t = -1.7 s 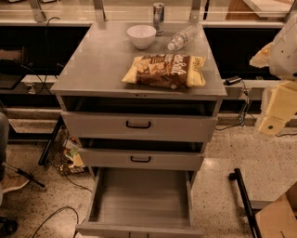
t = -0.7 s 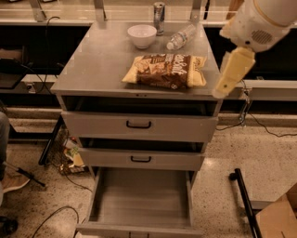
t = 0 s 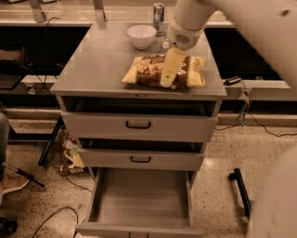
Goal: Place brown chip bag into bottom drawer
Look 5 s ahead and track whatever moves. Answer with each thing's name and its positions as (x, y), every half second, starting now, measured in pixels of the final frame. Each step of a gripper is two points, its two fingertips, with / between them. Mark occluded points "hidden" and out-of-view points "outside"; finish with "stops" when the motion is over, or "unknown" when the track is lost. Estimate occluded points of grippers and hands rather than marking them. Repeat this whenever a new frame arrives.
brown chip bag: (165, 71) (165, 71) (166, 70) (167, 69) (174, 70) (184, 73) (187, 76) (185, 86) (181, 115) (178, 140) (174, 150)
robot gripper: (165, 86)/(170, 70) (155, 88)/(162, 66) (155, 85)/(162, 65) (160, 78)/(164, 67) (168, 74)/(170, 66) (177, 72)/(178, 66) (179, 75)/(180, 69) (177, 85)/(178, 78) (174, 112)/(175, 105) (171, 136)/(172, 129) (169, 147)/(169, 140)

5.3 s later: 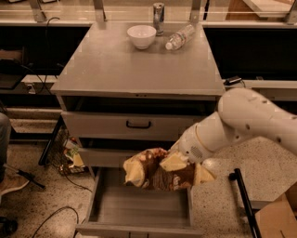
brown chip bag: (166, 170) (154, 191) (152, 190) (134, 191) (116, 193) (117, 195) (120, 196) (126, 197) (128, 197) (121, 197) (120, 201)
robot gripper: (162, 167)/(162, 161) (152, 188)/(153, 182) (151, 187)/(152, 181) (134, 189)/(135, 183) (116, 191)/(118, 185) (117, 193)/(119, 188) (119, 194)/(121, 188) (125, 194)/(127, 188) (128, 194)/(129, 189) (121, 194)/(123, 189) (116, 196)/(124, 187)

